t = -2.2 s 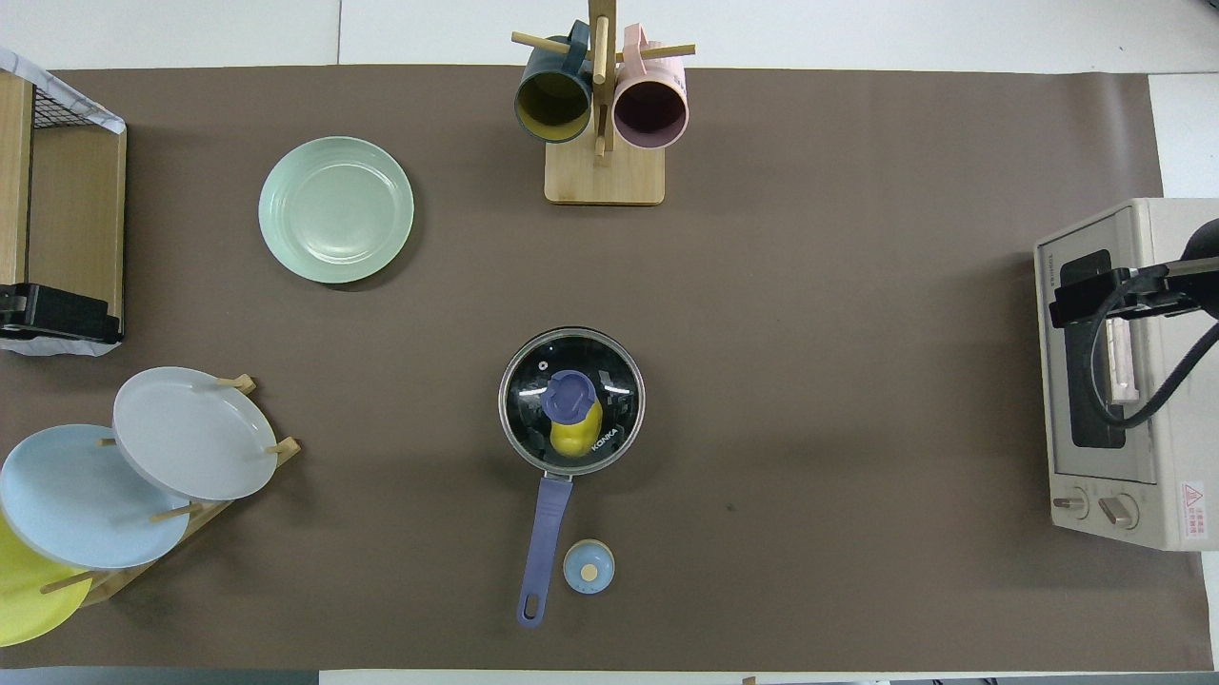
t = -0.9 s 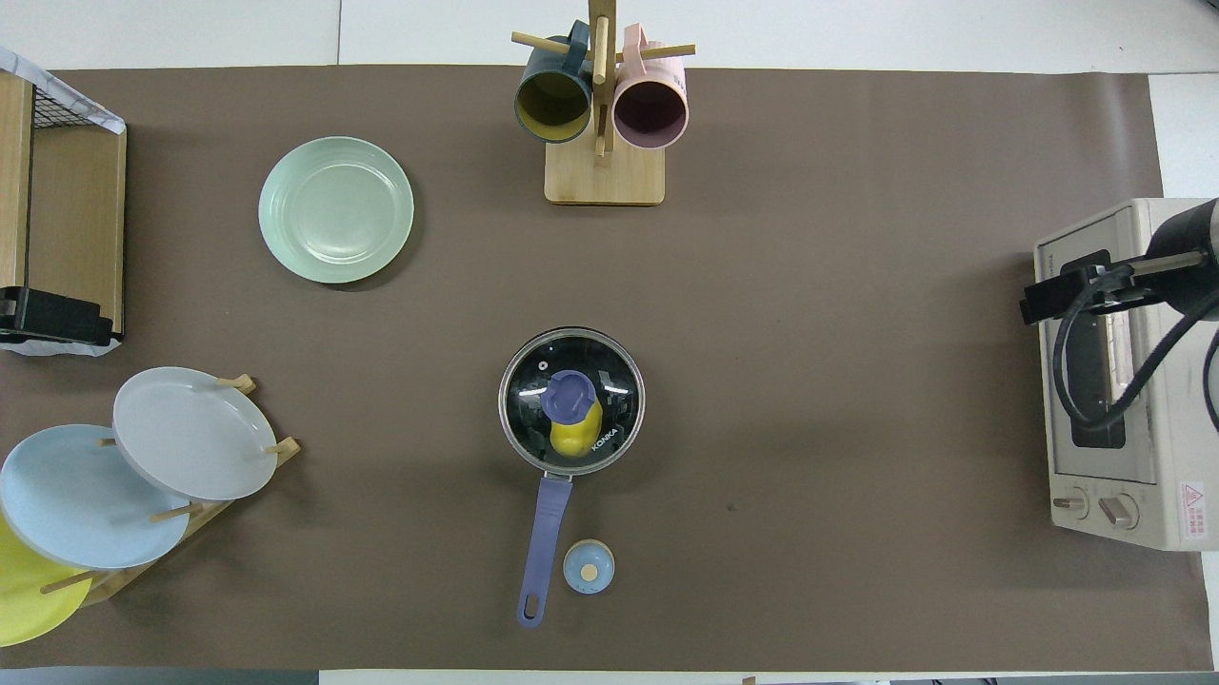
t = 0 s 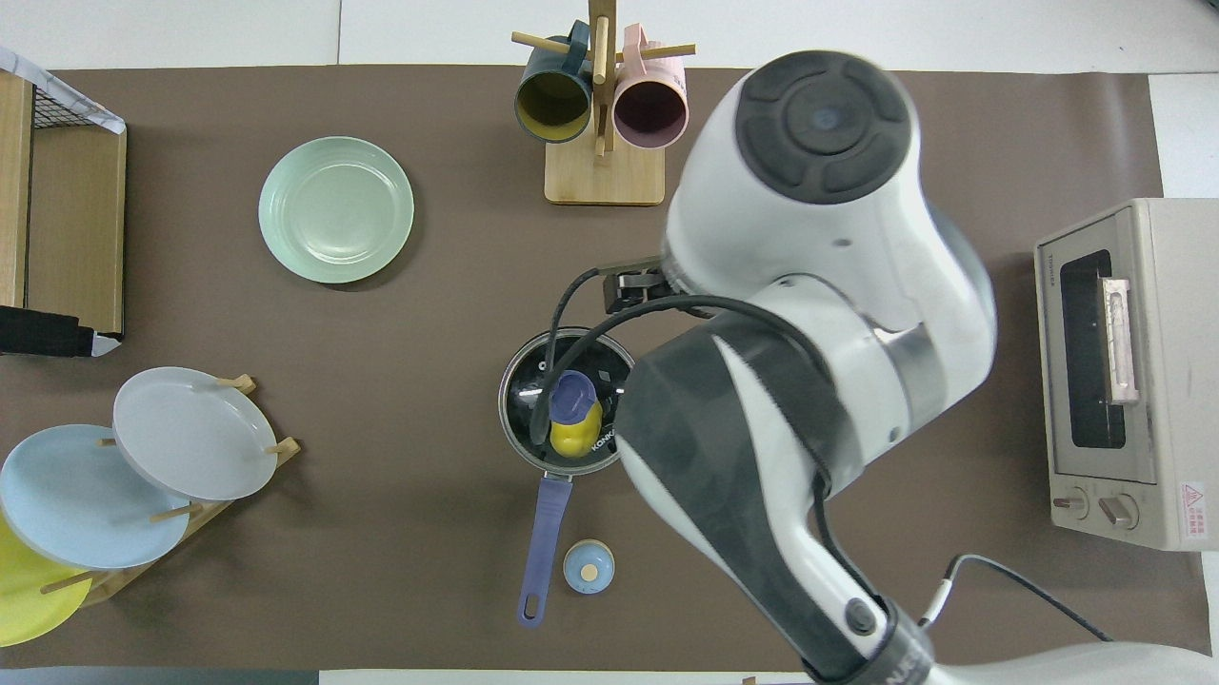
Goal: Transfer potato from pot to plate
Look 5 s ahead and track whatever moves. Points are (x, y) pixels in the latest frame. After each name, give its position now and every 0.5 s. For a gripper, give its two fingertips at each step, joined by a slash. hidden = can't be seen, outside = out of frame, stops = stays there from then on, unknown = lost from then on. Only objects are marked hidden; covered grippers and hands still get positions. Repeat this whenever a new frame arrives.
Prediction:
glass lid with blue knob: (571, 400) (571, 400) (571, 400) hidden hidden hidden hidden (834, 285) (866, 294) (878, 322) (874, 337)
robot's left gripper: (75, 339)/outside (81, 330)/outside (118, 266)/(9, 260) (168, 240)/(74, 237) (190, 265)/(102, 266) (194, 270)/(106, 271) (197, 265)/(109, 265) (240, 264)/(153, 264) (457, 333)/(368, 336) (601, 412)/(524, 412) (605, 392)/(534, 394)
robot's right gripper: (697, 310)/(606, 319) (616, 340)/(530, 345) (599, 372)/(521, 380) (607, 389)/(531, 400) (605, 390)/(532, 400) (596, 392)/(544, 400) (612, 387)/(558, 396) (795, 275)/(742, 292) (907, 267)/(862, 289) (909, 317)/(865, 337) (930, 304)/(864, 331)

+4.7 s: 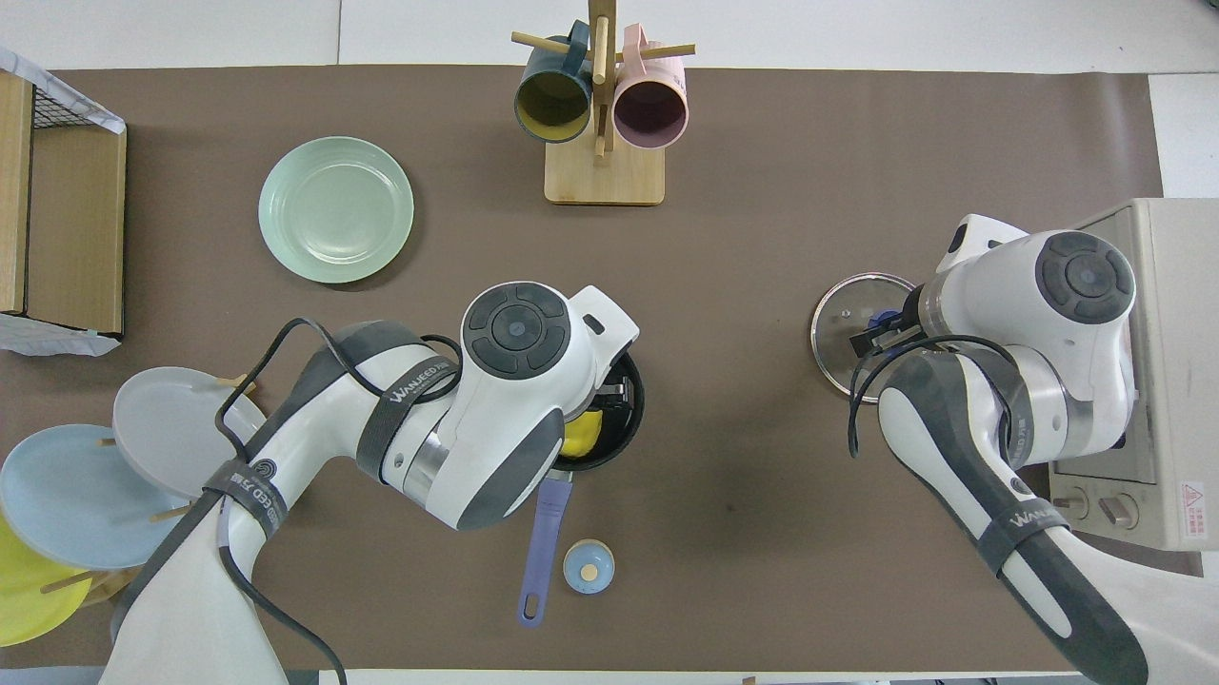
yellow potato: (575, 421) (575, 421) (575, 421) (575, 420) (569, 415) (479, 343) (339, 235) (327, 214) (323, 209) (320, 205) (331, 196)
robot's left gripper: (602, 402)/(528, 403) (605, 393)/(535, 394) (606, 401)/(537, 402) (599, 404)/(540, 406) (591, 403)/(550, 404) (503, 310)/(453, 316) (323, 190)/(278, 194) (330, 184)/(292, 187) (338, 189)/(301, 191) (340, 183)/(278, 184) (275, 147)/(195, 149)
robot's right gripper: (917, 316)/(862, 341) (973, 279)/(896, 306) (1108, 281)/(1013, 292) (1115, 282)/(1020, 291) (1128, 285)/(1033, 292) (1113, 287)/(1018, 297) (1116, 287)/(1020, 296) (1127, 286)/(1031, 294) (1128, 285)/(1032, 293) (1132, 287)/(1035, 296) (1139, 301)/(1042, 308)

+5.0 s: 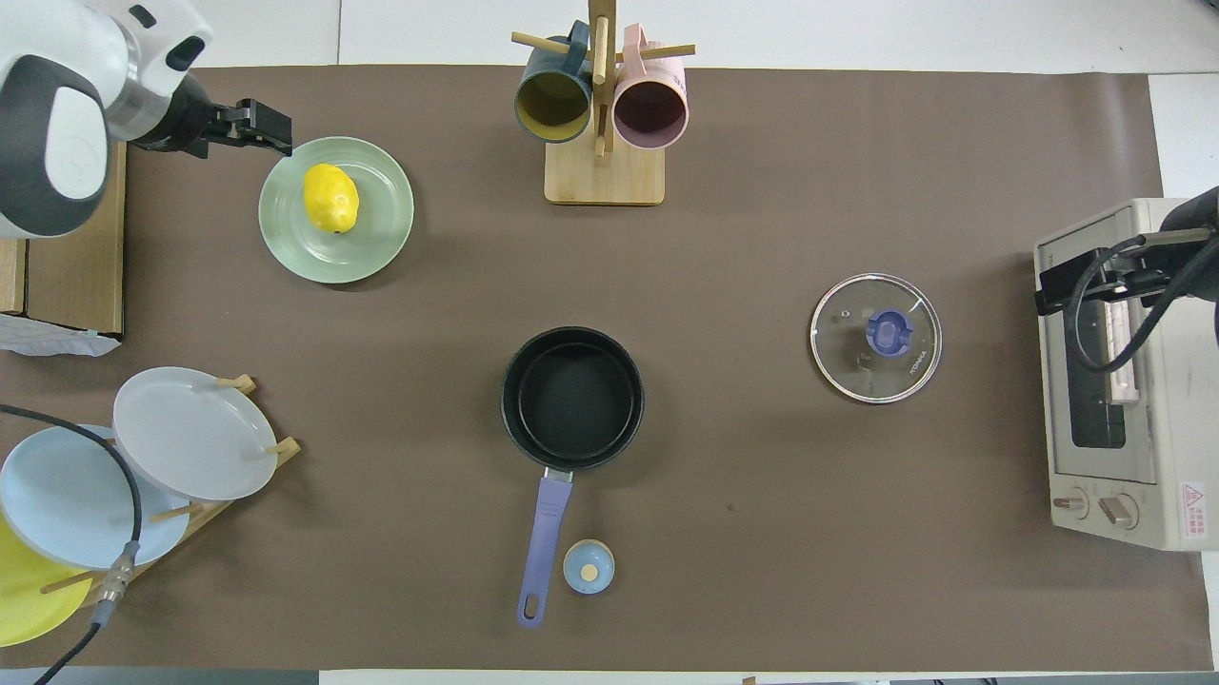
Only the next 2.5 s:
robot's left gripper: (280, 145)/(201, 147) (155, 222)/(50, 224) (172, 330)/(69, 333) (163, 328)/(57, 332) (157, 339)/(50, 343) (152, 337)/(44, 341)

